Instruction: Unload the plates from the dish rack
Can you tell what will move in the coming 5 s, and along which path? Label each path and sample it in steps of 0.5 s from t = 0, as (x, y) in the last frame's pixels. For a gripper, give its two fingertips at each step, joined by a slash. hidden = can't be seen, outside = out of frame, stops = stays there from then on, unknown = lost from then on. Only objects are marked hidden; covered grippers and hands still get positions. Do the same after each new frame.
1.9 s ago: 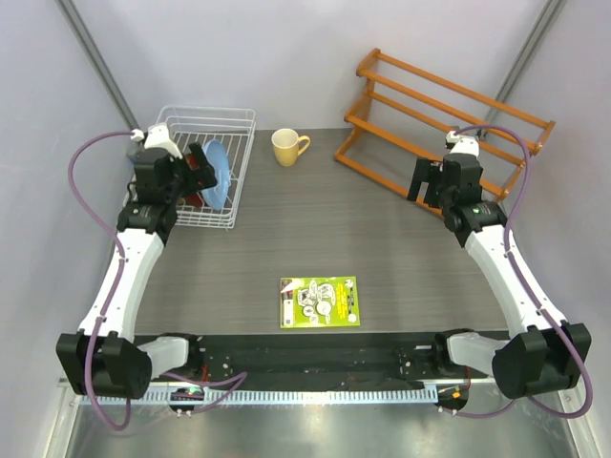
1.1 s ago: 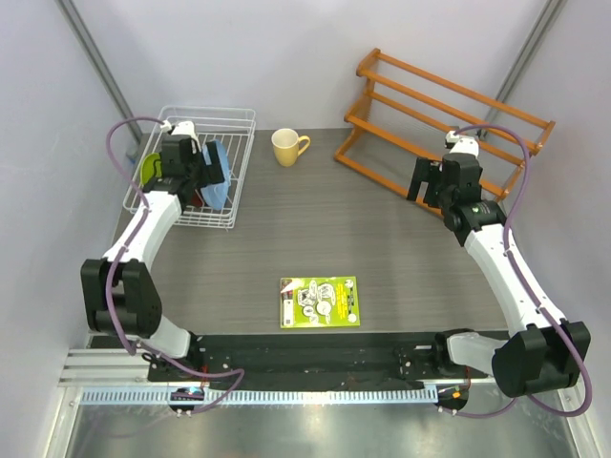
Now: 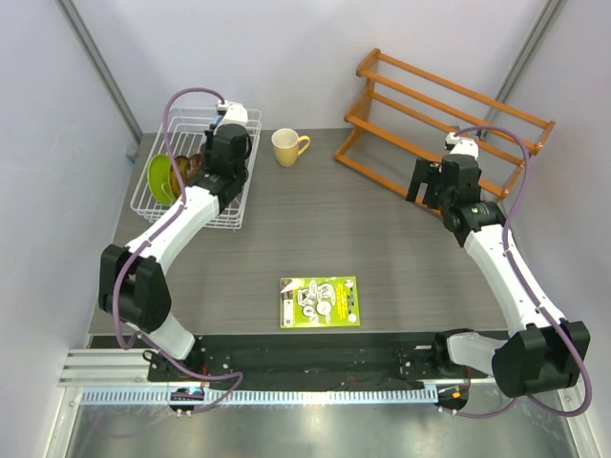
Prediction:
blue plate: (224, 156) (269, 151) (298, 170) (327, 189) (333, 197) (339, 212) (341, 220) stops
red floral plate: (200, 179) (200, 179) (200, 179) (200, 179) (200, 179) (200, 179) (200, 179) (200, 179) (202, 180) (203, 174) (200, 160)
robot's left gripper: (207, 147)/(208, 147) (234, 146)/(235, 146) (286, 190)/(287, 190) (299, 190)/(300, 190) (257, 191)/(289, 191) (203, 174)/(238, 169) (180, 175)/(213, 166) (180, 186)/(211, 177) (184, 183)/(200, 176) (195, 177)/(196, 177) (181, 153)/(182, 152)
robot's right gripper: (413, 188)/(449, 195) (402, 188)/(436, 194) (369, 194)/(395, 201) (360, 203)/(361, 203) (363, 207)/(364, 207) (366, 227)/(368, 228) (371, 223)/(392, 230) (389, 208)/(414, 215) (389, 216)/(413, 221) (388, 220)/(412, 225) (388, 221)/(412, 226)

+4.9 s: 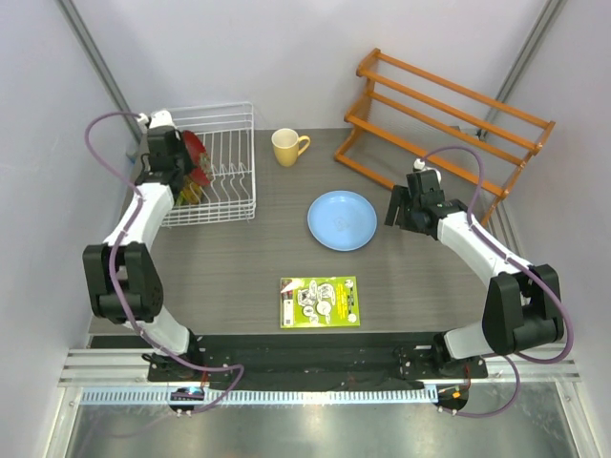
red floral plate: (194, 158) (243, 173) (289, 183) (306, 189) (329, 196) (355, 210) (348, 218) stops
robot's left gripper: (184, 159)/(185, 159) (198, 151)/(199, 151) (276, 184)/(277, 184) (297, 193)/(298, 193) (292, 199)/(306, 192) (233, 174)/(264, 169) (214, 177)/(248, 171) (213, 179)/(247, 173) (203, 180)/(237, 172) (172, 182)/(204, 170) (168, 177)/(194, 166)
robot's right gripper: (388, 221)/(412, 226) (374, 213)/(396, 218) (339, 195)/(356, 199) (328, 193)/(342, 198) (343, 199)/(343, 199) (377, 213)/(377, 213) (365, 219)/(366, 220) (357, 214)/(371, 221) (366, 210)/(390, 214) (376, 209)/(401, 213) (377, 216)/(402, 220)

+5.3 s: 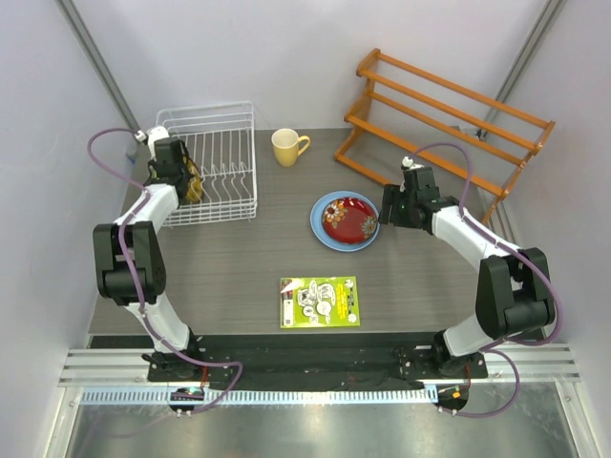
yellow patterned plate: (190, 178) (188, 172) (195, 151) (244, 158) (304, 183) (322, 193) (346, 198) (352, 212) (349, 223) stops
robot's left gripper: (177, 174)/(178, 173) (175, 172)/(175, 171) (174, 146)/(174, 146) (235, 163)/(235, 163) (285, 183)/(286, 183) (294, 194)/(296, 194) (256, 194)/(282, 189) (207, 179)/(242, 172) (198, 184)/(233, 176) (183, 187)/(217, 176) (151, 189)/(182, 174)
robot's right gripper: (380, 219)/(400, 221) (380, 220)/(400, 222) (379, 220)/(399, 222) (357, 203)/(376, 207) (335, 194)/(352, 198) (336, 196)/(337, 196) (368, 199)/(368, 199) (374, 217)/(374, 217) (362, 222)/(374, 227) (377, 211)/(395, 216) (382, 207)/(402, 211)

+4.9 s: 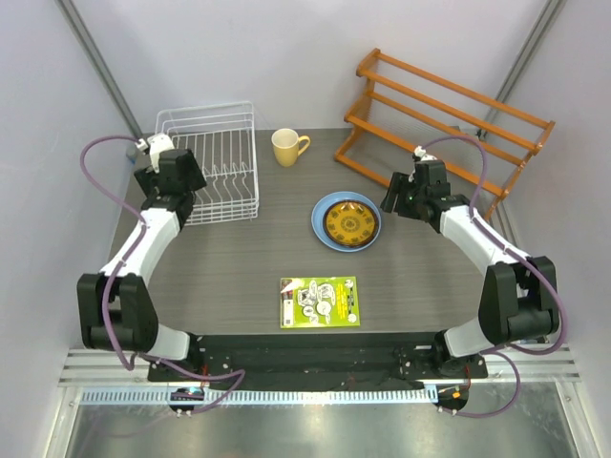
lime green plate: hidden (171, 182) (172, 182) (173, 182) (170, 179) (164, 169) (175, 162) (231, 163) (293, 185) (317, 202) (323, 203)
robot's left gripper: (157, 190)/(189, 176) (143, 185)/(171, 169) (153, 178)/(164, 172) (156, 181)/(159, 179) (156, 180)/(158, 179) (146, 170)/(148, 170) (146, 162)/(147, 161) (213, 167)/(213, 166) (274, 182)/(275, 182) (298, 201)/(298, 201) (303, 200)/(304, 200)
robot's right gripper: (382, 205)/(402, 210) (381, 211)/(401, 216) (381, 216)/(398, 220) (381, 216)/(398, 220) (381, 219)/(398, 223) (381, 220)/(399, 224) (382, 215)/(400, 219) (374, 202)/(391, 206) (357, 198)/(372, 202) (345, 196)/(360, 199) (347, 200)/(348, 200)

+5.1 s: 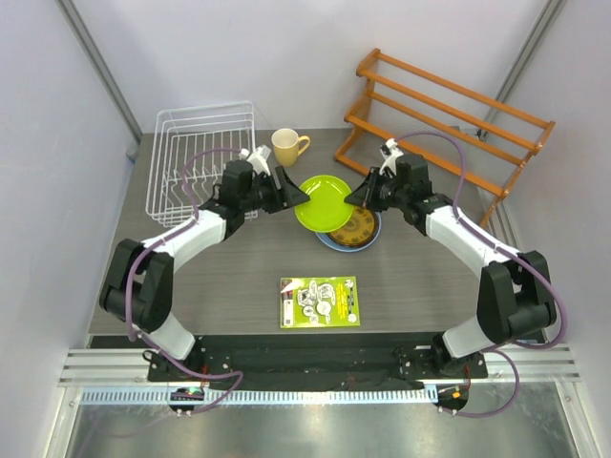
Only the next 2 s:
lime green plate: (324, 203) (359, 203) (356, 221) stops
robot's left gripper: (296, 201)/(309, 197) (259, 193)/(287, 188) (224, 188)/(258, 182) (222, 189)/(255, 182) (217, 189)/(251, 182)
robot's right gripper: (348, 199)/(349, 199) (383, 204)/(383, 204) (378, 220)/(378, 220) (366, 215)/(380, 220) (380, 199)/(402, 204)

